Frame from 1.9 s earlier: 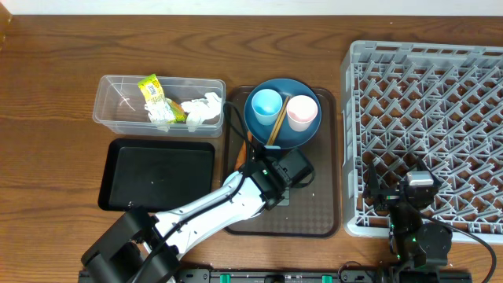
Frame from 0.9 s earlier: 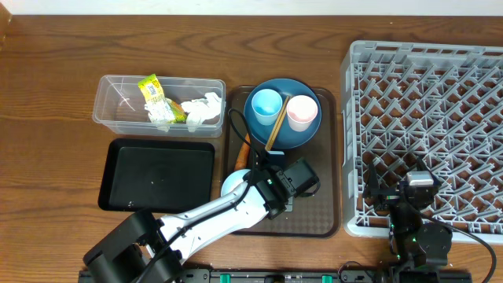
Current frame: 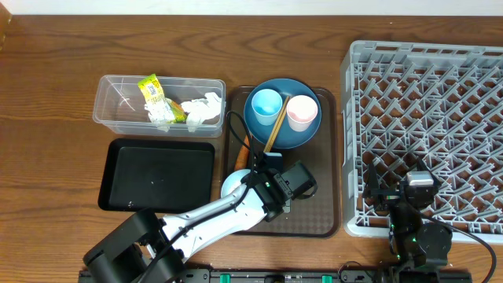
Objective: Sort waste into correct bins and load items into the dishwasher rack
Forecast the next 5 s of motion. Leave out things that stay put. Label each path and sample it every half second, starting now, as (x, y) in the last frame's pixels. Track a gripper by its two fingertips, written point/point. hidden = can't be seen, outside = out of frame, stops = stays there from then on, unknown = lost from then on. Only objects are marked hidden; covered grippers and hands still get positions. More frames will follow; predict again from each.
light blue bowl: (244, 192) (243, 192) (246, 189) (216, 174) (186, 160) (162, 164) (153, 162) (157, 165) (156, 166) (156, 165) (159, 161)
white rice: hidden hidden hidden hidden hidden (160, 167) (152, 167) (152, 173) (150, 177) (150, 181) (153, 182)
robot's left gripper: (266, 194)/(273, 195) (268, 194)/(269, 194) (271, 189)/(272, 189) (255, 176)/(256, 176) (209, 153)/(210, 152) (179, 146)/(180, 146) (163, 144)/(164, 143) (162, 151)/(162, 150) (154, 154)/(154, 154) (149, 154)/(150, 151) (149, 152)/(150, 151)

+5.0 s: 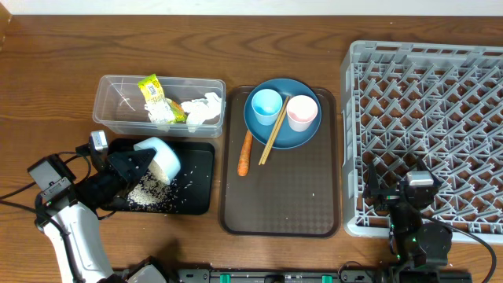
light blue bowl: (159, 161) (160, 171) (162, 161) (164, 160) (165, 158) (166, 159) (171, 160) (177, 162) (175, 167) (173, 173) (173, 172)
robot's left gripper: (149, 152)/(150, 151) (155, 163)/(155, 163) (158, 158)/(158, 157) (158, 154)/(158, 154) (157, 154)/(157, 154) (155, 158)/(155, 157) (172, 150)/(172, 150) (186, 151)/(187, 150) (189, 156)/(189, 155) (189, 161)/(193, 159) (192, 163)/(199, 160)

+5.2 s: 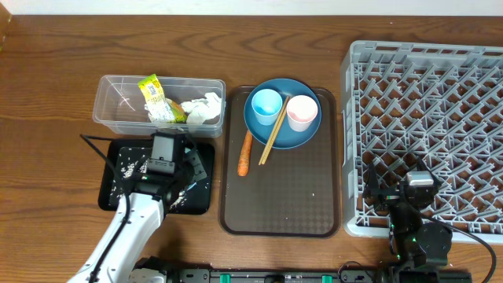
light blue bowl: (174, 171) (176, 170) (178, 169) (178, 170) (178, 170) (178, 169) (175, 166) (174, 158) (171, 157) (166, 159) (162, 160)
robot's left gripper: (191, 164)/(200, 161) (193, 165)/(201, 162) (190, 159)/(199, 155) (191, 161)/(200, 158) (196, 165)/(205, 162) (200, 162)/(201, 162) (196, 154)/(197, 153) (189, 146)/(190, 146) (171, 144)/(171, 144) (156, 146)/(156, 146) (148, 153)/(148, 153)

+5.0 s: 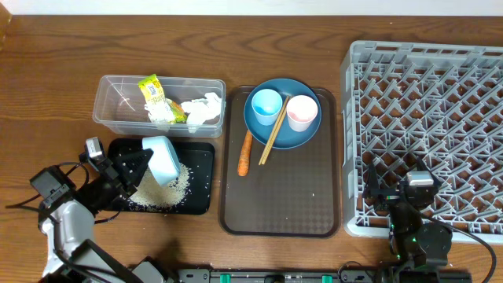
light blue bowl: (162, 160) (161, 159) (165, 154) (171, 147) (160, 126) (154, 109) (171, 110) (188, 111) (204, 111) (220, 111) (232, 135)
robot's left gripper: (148, 153)/(148, 153) (146, 150)/(146, 150) (151, 145)/(151, 145) (158, 140)/(158, 140) (140, 117)/(140, 117) (142, 108)/(142, 108) (156, 103)/(156, 102) (156, 107)/(156, 106) (124, 110)/(124, 110) (200, 103)/(200, 103) (225, 124)/(225, 123)

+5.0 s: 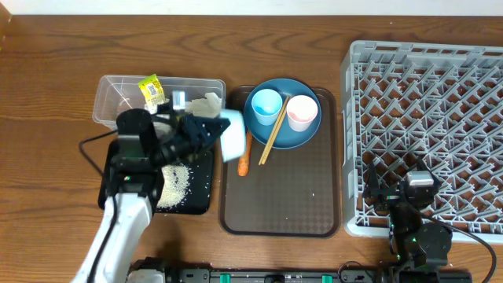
light blue bowl: (232, 135) (219, 161) (259, 180) (270, 186) (276, 189) stops
robot's left gripper: (225, 124)/(225, 123) (233, 158)/(234, 158) (281, 185)/(282, 185) (291, 192)/(292, 192) (288, 188)/(299, 192) (246, 154)/(263, 157) (224, 145)/(258, 151) (234, 150)/(250, 153) (237, 152)/(253, 156) (239, 155)/(253, 159) (242, 155)/(251, 157)

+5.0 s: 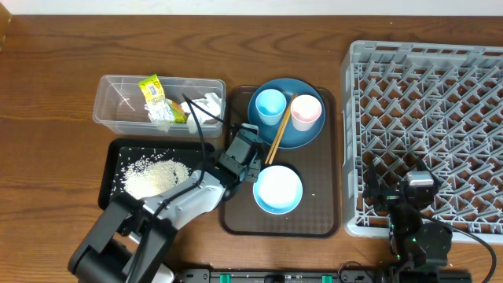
robot's left gripper: (242, 154)/(251, 156) (227, 145)/(237, 147) (185, 165)/(195, 164) (187, 172)/(196, 170) (188, 177)/(200, 175) (187, 170)/(202, 167) (213, 149)/(231, 147) (155, 116)/(184, 107) (114, 145)/(151, 122) (117, 148)/(153, 124) (118, 147)/(154, 124)
robot's right gripper: (371, 161)/(416, 159) (371, 161)/(416, 159) (371, 161)/(416, 159) (371, 161)/(416, 159) (371, 161)/(416, 159) (371, 161)/(416, 159) (371, 161)/(416, 159) (371, 161)/(415, 159) (371, 161)/(416, 159) (368, 163)/(410, 160) (369, 136)/(412, 131)

